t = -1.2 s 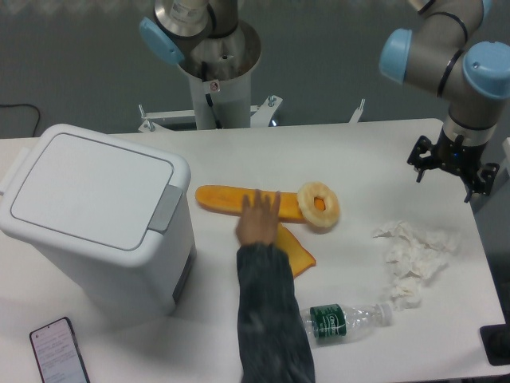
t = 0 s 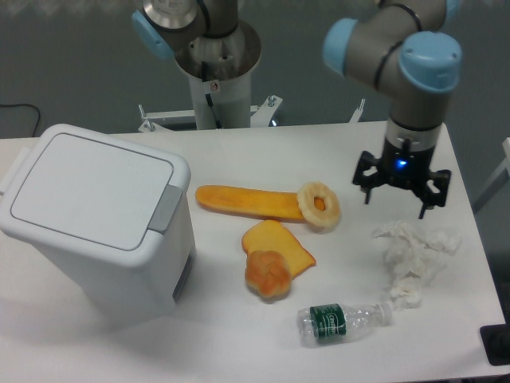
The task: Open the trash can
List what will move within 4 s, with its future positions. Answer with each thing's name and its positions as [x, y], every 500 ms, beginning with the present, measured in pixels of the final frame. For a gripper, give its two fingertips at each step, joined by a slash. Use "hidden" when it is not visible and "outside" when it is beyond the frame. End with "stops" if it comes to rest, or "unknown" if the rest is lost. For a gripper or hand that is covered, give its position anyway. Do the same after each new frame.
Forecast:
white trash can lid: [92, 191] [92, 191] [92, 191] [92, 191] [89, 188] [86, 186] [43, 152] [29, 141] [29, 141]
gripper: [422, 214]/[372, 201] [331, 224]/[314, 222] [214, 215]/[213, 215] [171, 210]/[170, 210] [169, 214]/[168, 214] [171, 217]/[170, 217] [177, 211]/[168, 209] [278, 200]/[227, 193] [387, 199]/[330, 195]

